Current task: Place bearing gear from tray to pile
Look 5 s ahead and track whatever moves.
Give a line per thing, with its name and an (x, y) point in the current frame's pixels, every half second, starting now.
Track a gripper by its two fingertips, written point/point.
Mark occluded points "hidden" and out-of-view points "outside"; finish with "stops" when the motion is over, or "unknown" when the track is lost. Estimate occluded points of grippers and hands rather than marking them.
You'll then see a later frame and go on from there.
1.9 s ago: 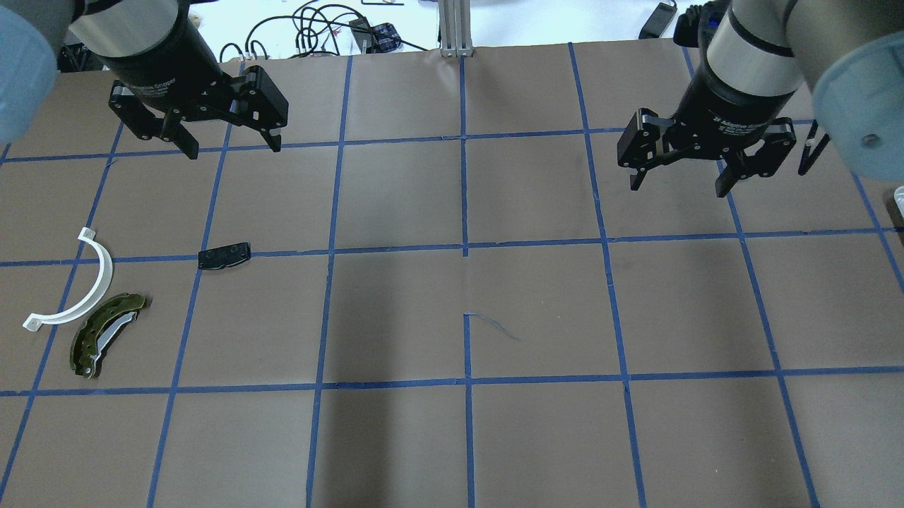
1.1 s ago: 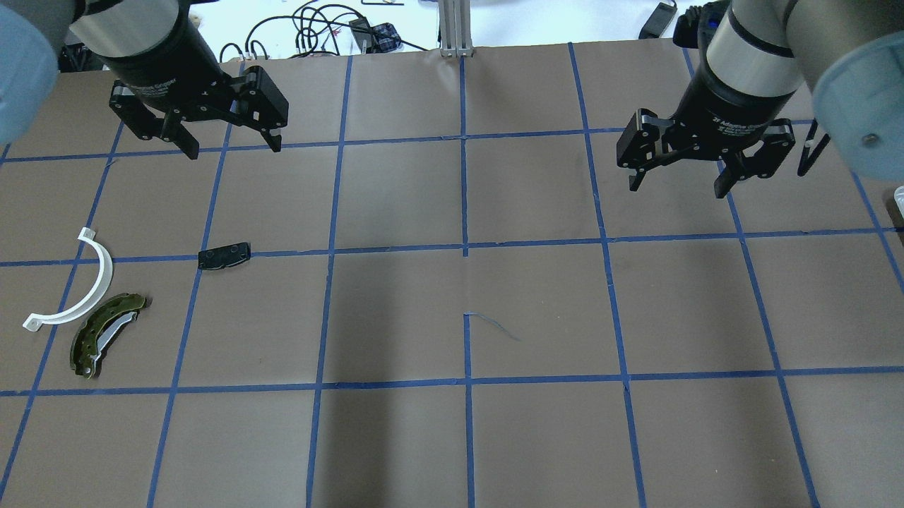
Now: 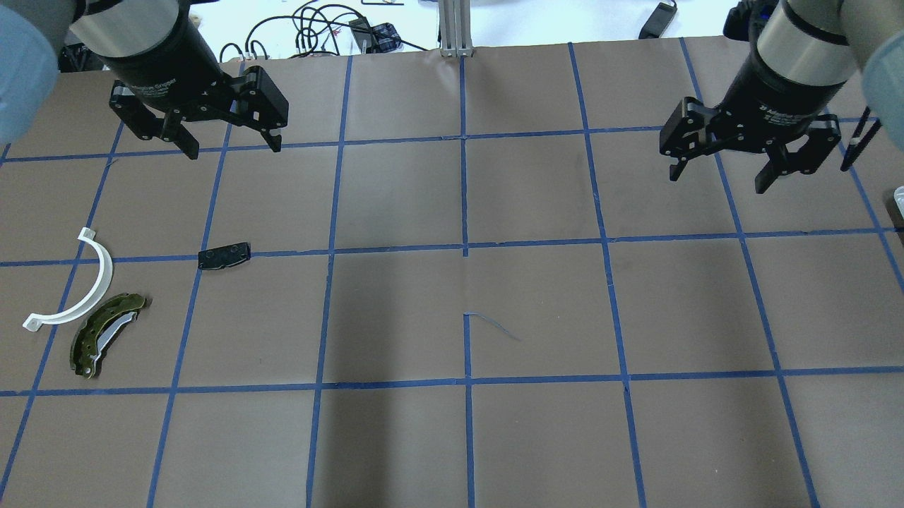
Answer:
robot's right gripper: (676, 176)/(755, 187) (763, 166)/(844, 177) (850, 176)/outside outside outside outside outside outside outside outside outside

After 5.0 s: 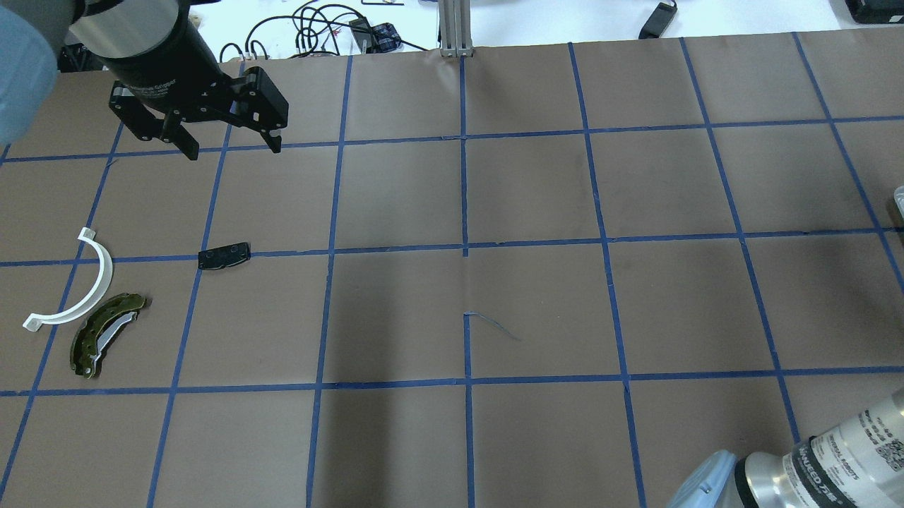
small black bearing gear: hidden hidden hidden hidden hidden hidden (465, 262) (434, 291) (420, 305) stops
robot's left gripper: (199, 154)/(275, 146) (199, 154)/(275, 146) (199, 154)/(275, 146) (199, 154)/(275, 146) (199, 154)/(275, 146) (199, 154)/(275, 146) (201, 154)/(277, 147) (201, 151)/(276, 144) (215, 166)/(287, 159) (249, 223)/(313, 216) (303, 292)/(358, 284)
robot's right gripper: outside outside outside outside (731, 165)/(745, 165) (552, 196)/(566, 197) (460, 261)/(474, 263) (424, 297)/(437, 299) (420, 272)/(459, 278) (504, 202)/(555, 206) (634, 184)/(687, 183)

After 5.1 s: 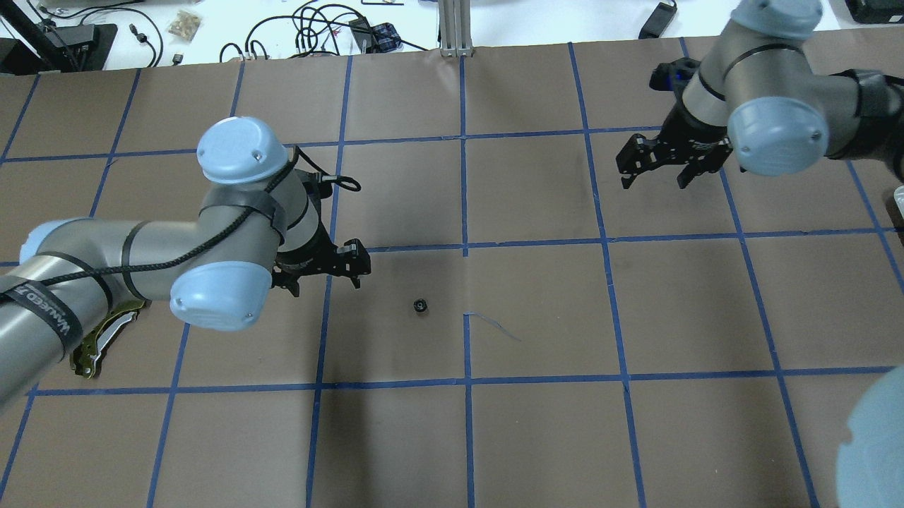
small black bearing gear: (420, 305) (420, 305) (419, 305) (418, 306) (417, 306) hidden hidden hidden hidden hidden (186, 317)
robot's left gripper: (314, 299)/(368, 292) (366, 311)/(418, 306) (382, 310)/(431, 305) (388, 308)/(431, 303) (403, 306)/(417, 304) (385, 277)/(398, 276) (306, 266)/(319, 266) (199, 292)/(213, 295) (172, 303)/(185, 305) (173, 311)/(186, 313) (145, 295)/(190, 303)
robot's right gripper: (663, 182)/(716, 181) (825, 186)/(878, 174) outside outside outside outside outside outside outside outside outside

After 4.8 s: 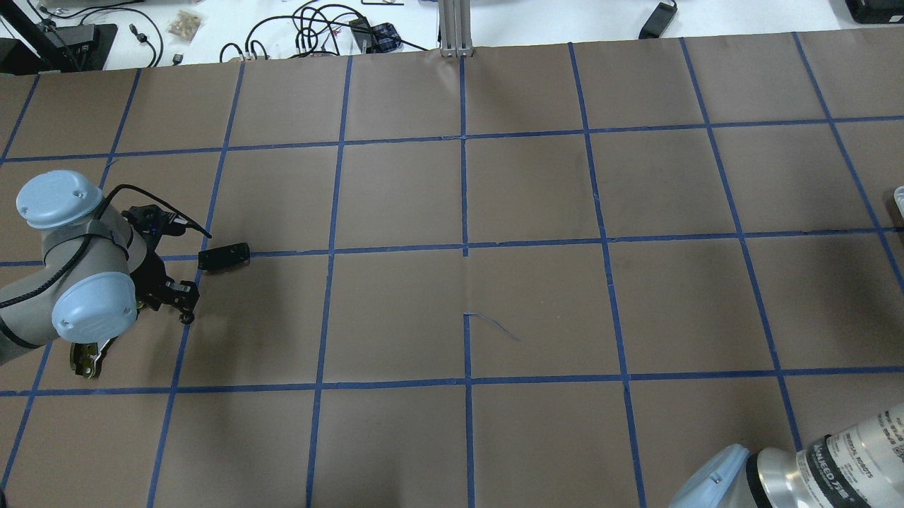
small black bearing gear: hidden hidden hidden hidden (702, 223) (598, 246) (502, 266) (431, 293) (416, 299) stops
robot's left gripper: (155, 304)/(187, 309) (155, 268)/(208, 276) (207, 213)/(269, 210) (215, 182)/(290, 183) (208, 169)/(286, 166) (208, 170)/(286, 165) (207, 171)/(286, 166) (208, 174)/(285, 169) (233, 207)/(304, 203) (278, 255)/(336, 252) (331, 294)/(383, 289)
robot's right gripper: outside outside outside (848, 199)/(862, 197) (719, 212)/(734, 214) (587, 245)/(601, 249) (479, 266)/(491, 271) (422, 290)/(434, 295) (418, 280)/(445, 291) (490, 227)/(544, 239) (592, 205)/(654, 212)

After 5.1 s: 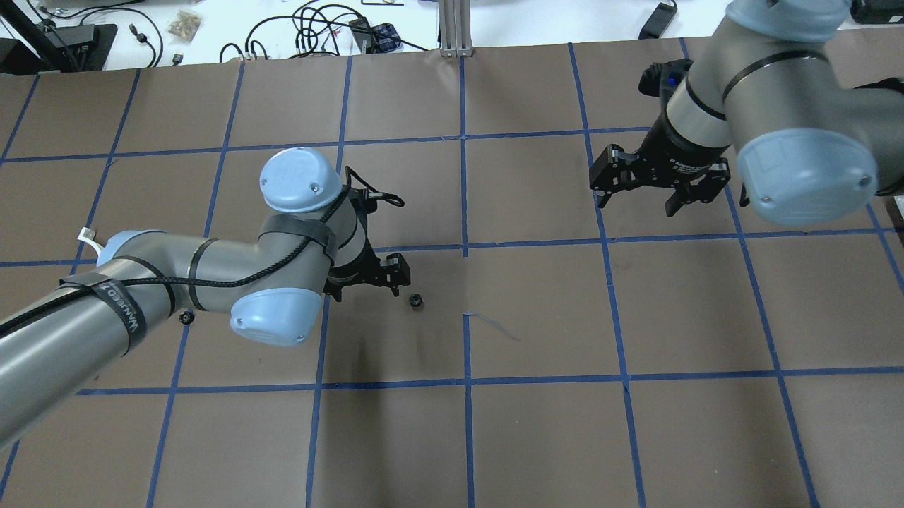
small black bearing gear: (415, 299) (415, 299) (415, 299) hidden hidden hidden hidden hidden (167, 323) stops
robot's left gripper: (344, 296)/(397, 291) (380, 301)/(430, 295) (387, 301)/(435, 296) (403, 302)/(426, 300) (391, 280)/(407, 279) (314, 271)/(330, 271) (199, 293)/(215, 296) (158, 313)/(173, 316) (152, 313)/(175, 319) (155, 277)/(202, 285) (190, 245)/(249, 244)
robot's right gripper: (605, 202)/(668, 210) (651, 182)/(726, 185) (650, 191)/(728, 192) (641, 195)/(718, 196) stops

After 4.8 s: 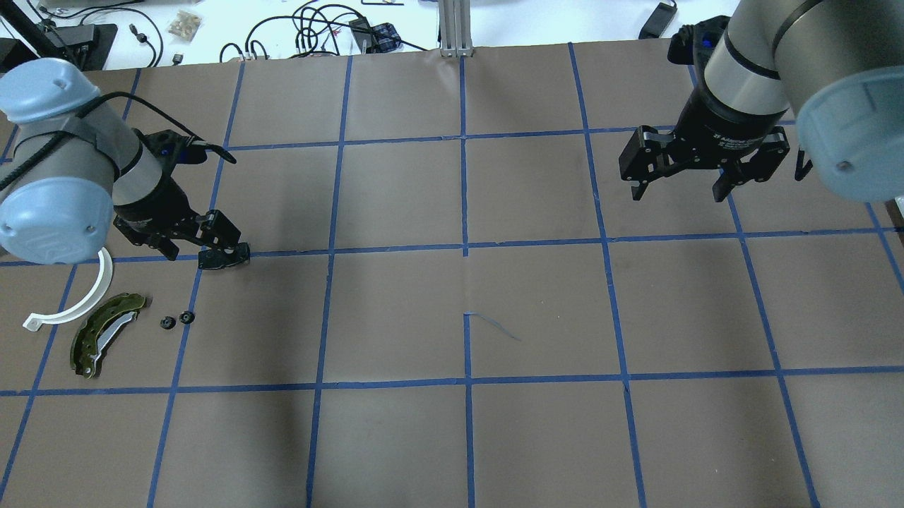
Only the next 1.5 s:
robot's left gripper: (177, 257)/(231, 259) (216, 222)/(283, 220) (212, 192)/(287, 191) (213, 175)/(289, 176)

